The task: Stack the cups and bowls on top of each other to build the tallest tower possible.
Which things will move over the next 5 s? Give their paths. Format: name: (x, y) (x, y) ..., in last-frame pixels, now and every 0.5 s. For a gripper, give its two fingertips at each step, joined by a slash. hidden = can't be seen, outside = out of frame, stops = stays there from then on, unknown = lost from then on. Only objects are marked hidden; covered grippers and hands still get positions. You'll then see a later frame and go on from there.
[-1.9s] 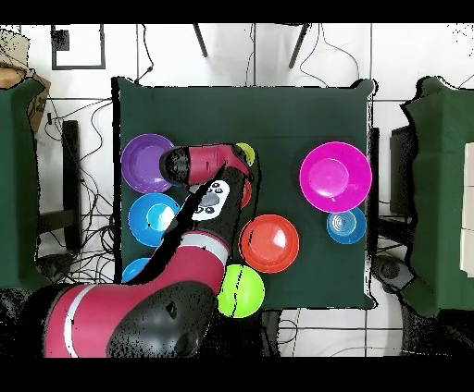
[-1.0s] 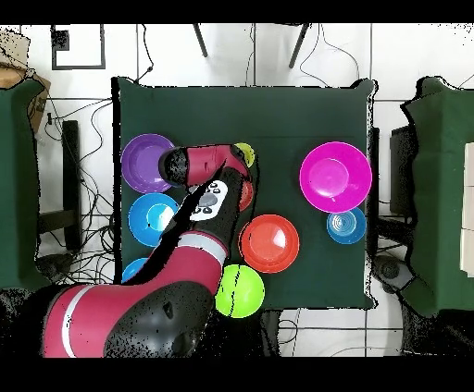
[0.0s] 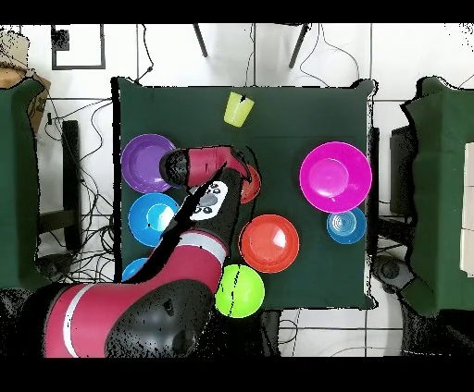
yellow-green cup: (238, 109) (248, 114) (264, 126) (276, 140) (277, 141) (274, 136) (269, 129) stops

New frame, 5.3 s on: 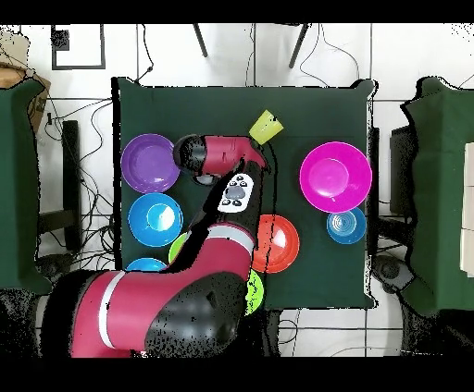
gripper: (230, 170)/(230, 170) (228, 163)/(228, 163) (227, 162)/(230, 163) (224, 160)/(236, 163) (224, 160)/(236, 163) (223, 165)/(235, 168) (222, 163)/(235, 167) (230, 153)/(243, 158) (245, 153)/(258, 160) (244, 151)/(256, 159) (234, 156)/(246, 163)

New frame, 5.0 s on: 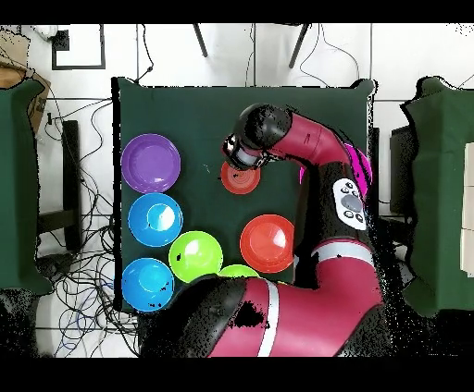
gripper: (234, 156)/(246, 163) (235, 159)/(248, 166) (244, 172)/(257, 179) (254, 172)/(268, 178) (270, 164)/(283, 170) (274, 168)/(286, 172) (271, 171)/(283, 175) (273, 166)/(285, 170) (278, 154)/(291, 158) (289, 145)/(302, 150) (291, 146)/(304, 150)

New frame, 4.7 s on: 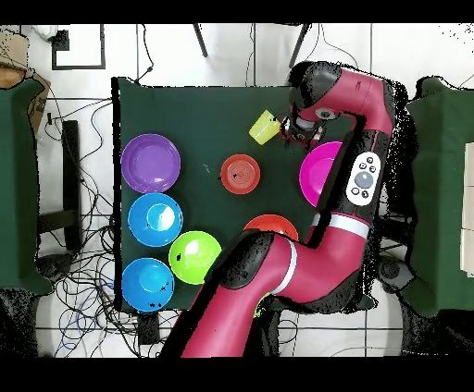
gripper: (291, 145)/(304, 150) (288, 145)/(301, 149) (280, 144)/(293, 148) (285, 142)/(298, 146) (298, 132)/(312, 137) (303, 127)/(317, 132) (302, 125)/(316, 131) (296, 122)/(310, 128) (293, 114)/(307, 120) (287, 103)/(303, 108) (295, 103)/(312, 104)

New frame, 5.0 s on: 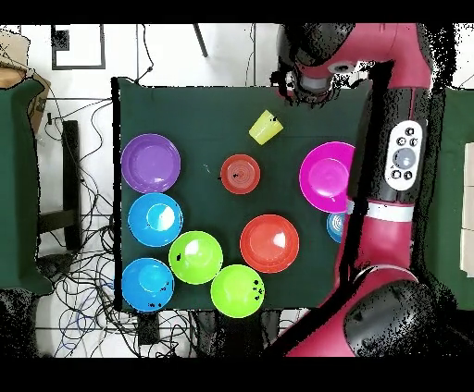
gripper: (295, 103)/(312, 104) (287, 112)/(304, 113) (267, 124)/(283, 126) (254, 142)/(270, 143) (244, 163)/(259, 164) (228, 174)/(244, 175) (217, 185)/(233, 187) (227, 212)/(242, 213) (233, 220)/(248, 220) (220, 221)/(235, 219) (220, 224)/(234, 222)

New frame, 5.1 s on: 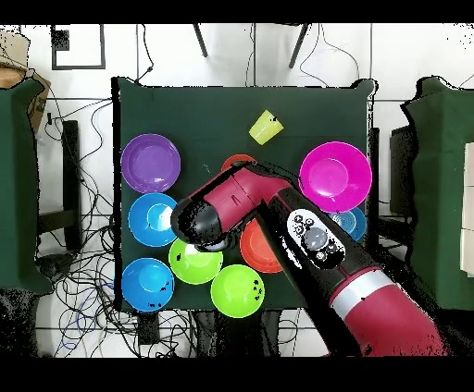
gripper: (220, 225)/(234, 223) (223, 227)/(237, 225) (222, 231)/(235, 228) (223, 231)/(236, 229) (210, 223)/(224, 221) (186, 230)/(199, 226) (182, 240)/(195, 237) (196, 240)/(209, 238) (201, 242)/(214, 240) stops

